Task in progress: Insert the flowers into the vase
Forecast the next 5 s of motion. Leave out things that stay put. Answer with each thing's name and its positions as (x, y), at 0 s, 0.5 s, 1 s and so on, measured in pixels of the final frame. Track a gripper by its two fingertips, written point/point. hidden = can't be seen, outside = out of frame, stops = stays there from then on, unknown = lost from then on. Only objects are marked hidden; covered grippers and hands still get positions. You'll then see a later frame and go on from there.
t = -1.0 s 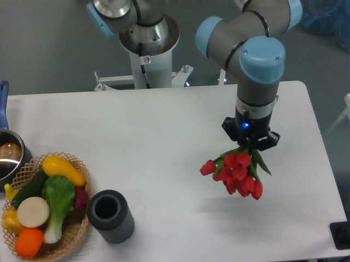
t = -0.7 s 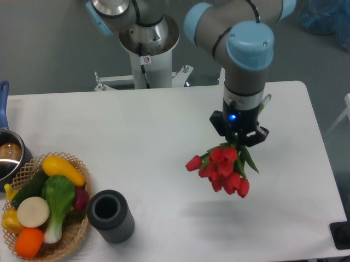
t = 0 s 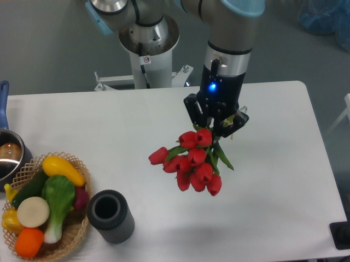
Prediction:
red tulip bouquet: (198, 155) (173, 166) (149, 169) (114, 162) (102, 180) (96, 196) (95, 203) (95, 210) (94, 217) (95, 218) (93, 222)
gripper: (207, 144)/(207, 144) (185, 159)/(185, 159) (162, 167)/(162, 167) (124, 161)/(124, 161) (110, 178)/(110, 178) (105, 194)/(105, 194) (105, 203)/(105, 203) (102, 210)/(102, 210) (101, 214)/(101, 214) (102, 214)/(102, 214) (104, 219)/(104, 218)

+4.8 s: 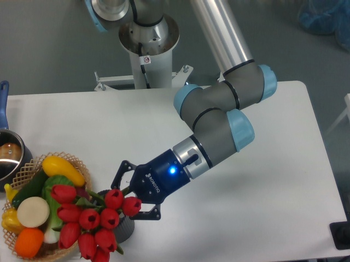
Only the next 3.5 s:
red tulip bouquet: (96, 219) (89, 225) (87, 223) (85, 219) (87, 212) (90, 204) stops
gripper: (103, 214)/(103, 214) (98, 221)/(97, 220) (98, 219)/(95, 215) (98, 218)/(92, 208) (113, 221)/(92, 188) (135, 202)/(112, 170) (176, 188)/(148, 162) (250, 172)/(219, 157)

